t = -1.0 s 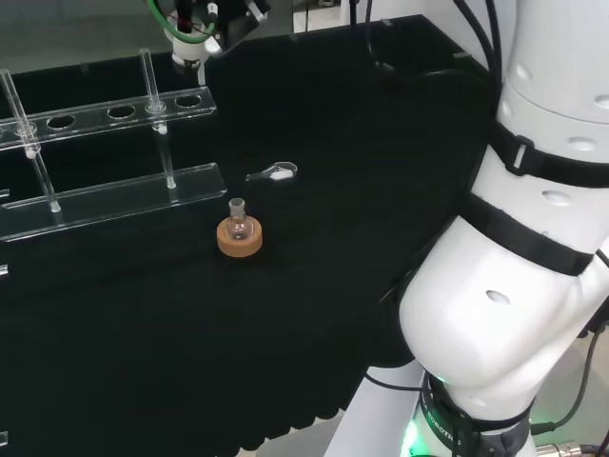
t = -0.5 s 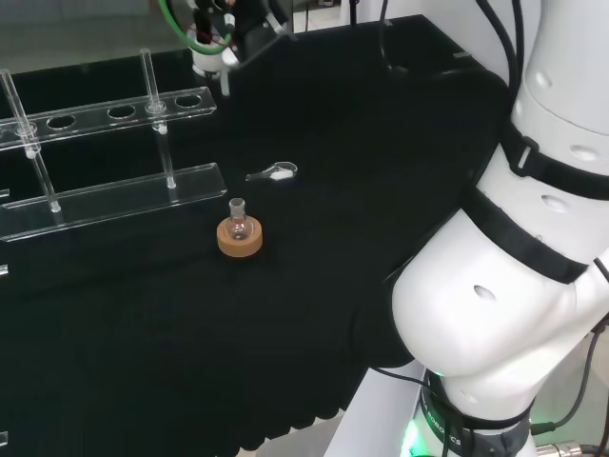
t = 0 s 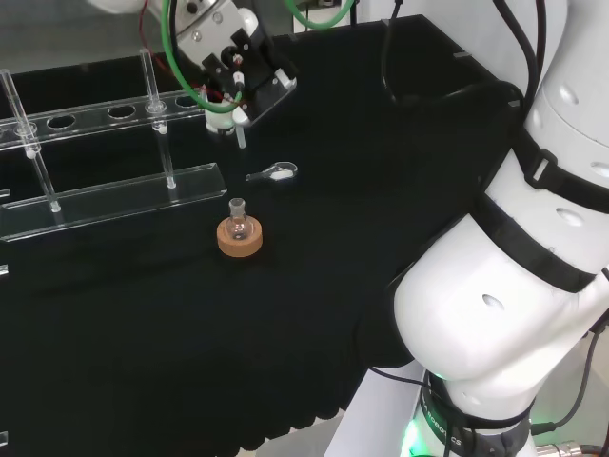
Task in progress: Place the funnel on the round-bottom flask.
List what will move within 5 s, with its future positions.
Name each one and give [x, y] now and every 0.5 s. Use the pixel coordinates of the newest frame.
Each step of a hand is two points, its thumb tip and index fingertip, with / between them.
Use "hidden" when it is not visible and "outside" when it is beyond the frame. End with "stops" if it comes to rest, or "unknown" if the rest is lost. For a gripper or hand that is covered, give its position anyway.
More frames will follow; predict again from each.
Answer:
small translucent funnel: [237, 126] [232, 149] [231, 168] [230, 183] [231, 188] [233, 188] [234, 173] [235, 170] [236, 175] [236, 181] [237, 187]
robot hand: [222, 136]/[244, 124] [217, 161]/[239, 147] [216, 179]/[238, 166] [215, 193]/[237, 180] [218, 195]/[239, 183] [221, 194]/[242, 183] [221, 180]/[242, 169] [221, 178]/[242, 166] [222, 184]/[243, 172] [223, 191]/[244, 177] [223, 198]/[244, 183]

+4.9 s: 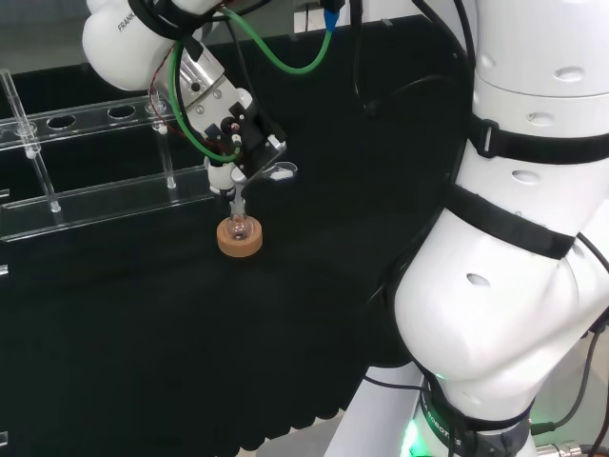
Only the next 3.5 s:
small translucent funnel: [237, 185] [235, 197] [236, 200] stops
robot hand: [224, 196]/[245, 181] [222, 206]/[243, 193] [222, 209]/[243, 196] [223, 210]/[244, 197] [224, 211]/[245, 198] [216, 210]/[249, 195] [209, 208]/[253, 193] [205, 208]/[255, 191]

